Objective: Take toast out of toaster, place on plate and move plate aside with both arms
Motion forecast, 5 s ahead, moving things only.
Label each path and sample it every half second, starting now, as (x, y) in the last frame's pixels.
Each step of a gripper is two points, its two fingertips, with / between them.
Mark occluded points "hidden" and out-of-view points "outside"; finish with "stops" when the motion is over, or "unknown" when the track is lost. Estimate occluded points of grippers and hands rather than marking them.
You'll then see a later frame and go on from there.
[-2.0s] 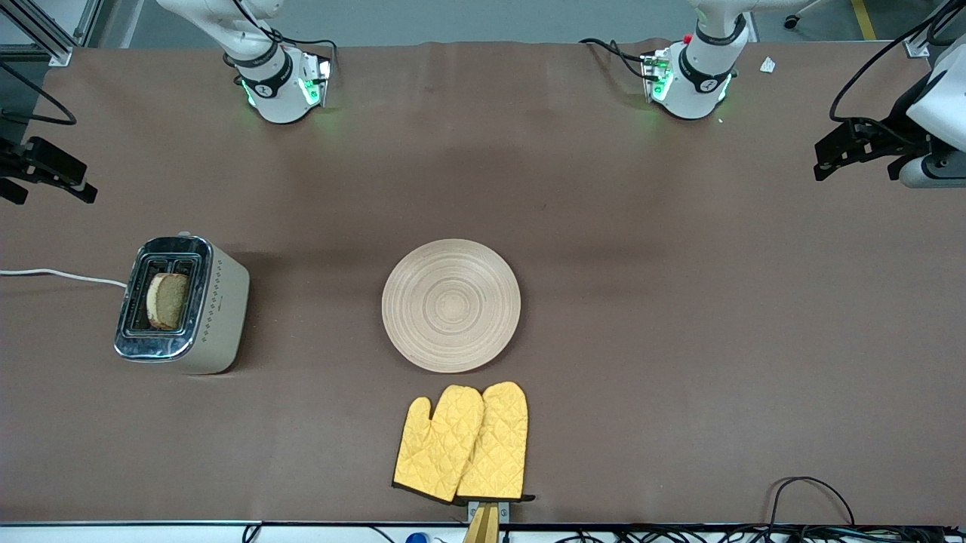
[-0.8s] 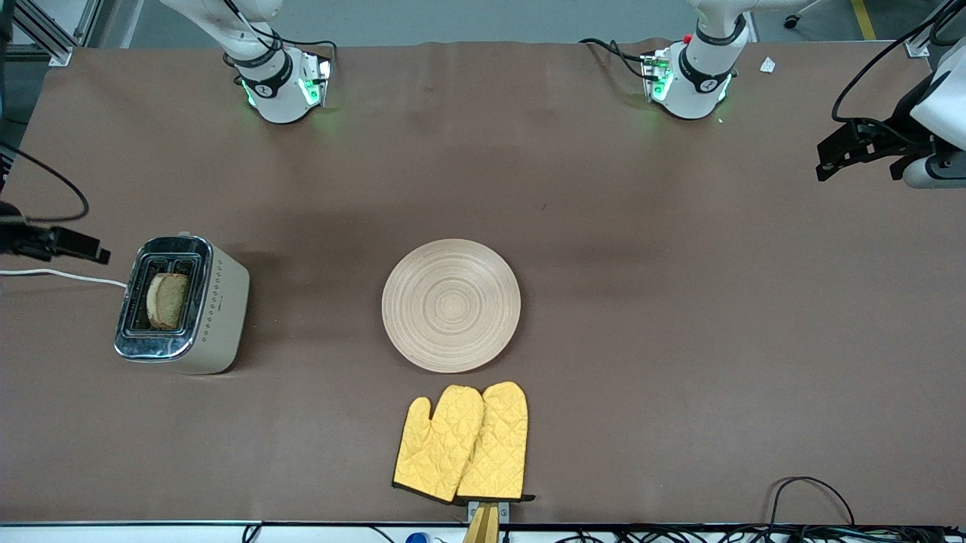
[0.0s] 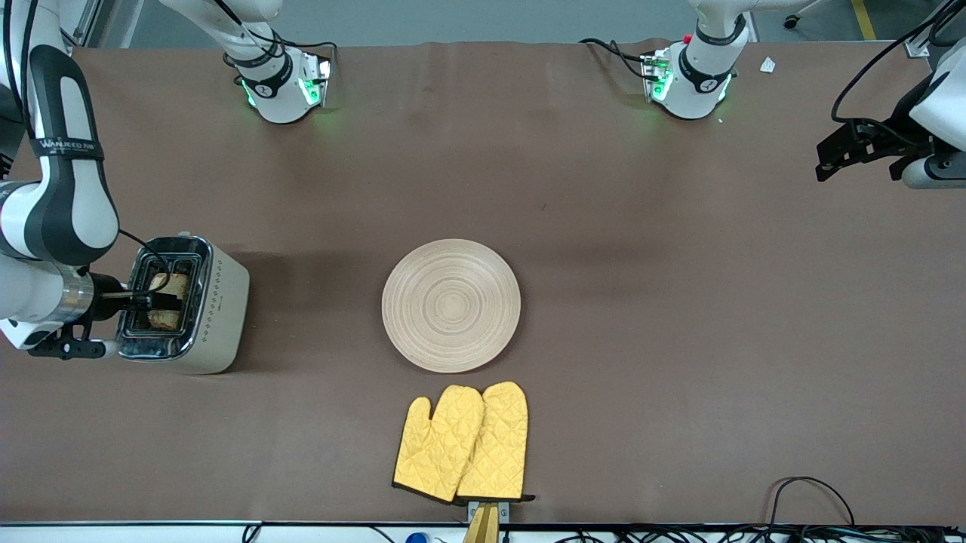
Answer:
slice of toast: (174, 302) (173, 302) (159, 295) (199, 284) (354, 294) (437, 301) (446, 299) (432, 272) stops
robot's left gripper: (821, 175)/(888, 175) (821, 175)/(888, 175) (821, 175)/(888, 175) (821, 175)/(888, 175) (821, 175)/(888, 175) (818, 179)/(884, 178) (808, 183)/(874, 184) (805, 183)/(871, 184) (795, 185)/(858, 187) (709, 230)/(759, 239) (592, 288)/(626, 302)
robot's right gripper: (136, 303)/(176, 304) (151, 303)/(163, 303) (122, 290)/(127, 290) (179, 277)/(185, 277) (349, 286)/(354, 287) (420, 295)/(425, 296) (423, 293)/(443, 299) (400, 297)/(435, 309) (324, 300)/(367, 310) (208, 284)/(259, 295) (109, 252)/(165, 257)

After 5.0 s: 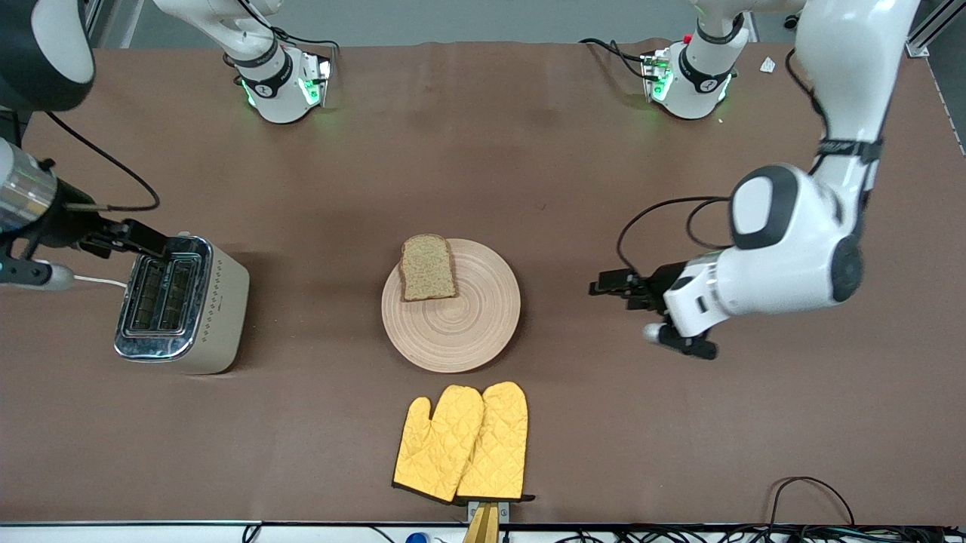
slice of toast: (429, 267) (429, 267) (429, 267) (428, 269) (425, 280) (421, 290) (450, 312) (551, 341) (641, 342) (678, 333) (690, 327)
round wooden plate: (451, 305) (451, 305) (451, 305) (451, 307) (451, 317) (450, 327) (486, 346) (598, 364) (690, 359) (726, 347) (735, 341)
robot's left gripper: (594, 288)/(628, 301) (544, 303)/(560, 314) (516, 311)/(529, 321) (510, 316)/(520, 322) (507, 317)/(509, 318) (504, 323)/(506, 325) (551, 342)/(554, 343) (667, 346)/(668, 346) (760, 333)/(762, 333) (788, 317)/(789, 316) (796, 313)/(797, 312)
robot's right gripper: (111, 252)/(166, 258) (76, 215)/(134, 218) (59, 207)/(119, 209) (50, 195)/(113, 192) (37, 192)/(101, 190) (27, 190)/(92, 189) (17, 203)/(83, 202) (21, 213)/(87, 212) (21, 206)/(87, 206) stops

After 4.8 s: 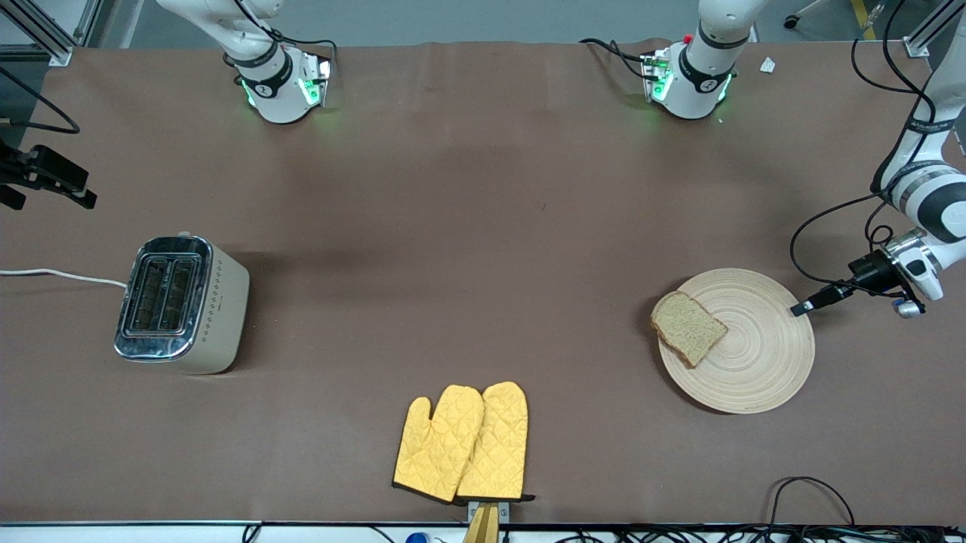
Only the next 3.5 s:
robot's left gripper: (795, 313)/(795, 313) (804, 313)/(806, 312) (879, 321)/(898, 325) (875, 352)/(915, 357) (787, 341)/(837, 341) (752, 266)/(811, 266) (787, 176)/(853, 179) (791, 155)/(856, 157)

